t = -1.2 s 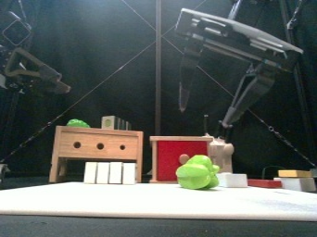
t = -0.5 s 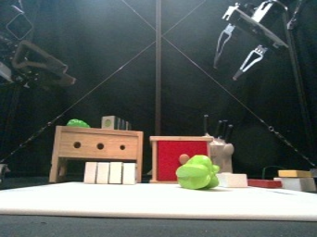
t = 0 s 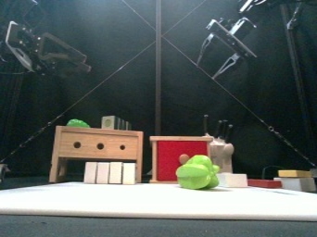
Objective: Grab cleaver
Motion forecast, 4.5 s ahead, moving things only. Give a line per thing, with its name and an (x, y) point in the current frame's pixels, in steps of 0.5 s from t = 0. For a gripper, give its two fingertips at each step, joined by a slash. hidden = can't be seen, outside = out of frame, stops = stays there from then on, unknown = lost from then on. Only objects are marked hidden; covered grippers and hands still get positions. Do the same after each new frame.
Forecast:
toy cleaver with black handle: (208, 143) (208, 143) (208, 143) (208, 143) (208, 143) (208, 143) (207, 138) (206, 129) (203, 114) (202, 104)
robot's left gripper: (84, 64)/(77, 54) (83, 67)/(76, 57) (81, 72)/(74, 63) (80, 74)/(73, 64) (80, 75)/(73, 65) (80, 75)/(72, 65) (79, 76)/(72, 66) stops
robot's right gripper: (197, 63)/(213, 75) (191, 79)/(209, 85) (191, 103)/(209, 106) (195, 115)/(213, 116) (197, 118)/(209, 119) (200, 119)/(212, 119) (199, 113)/(210, 113) (194, 101)/(205, 101) (192, 79)/(203, 80) (191, 67)/(201, 69)

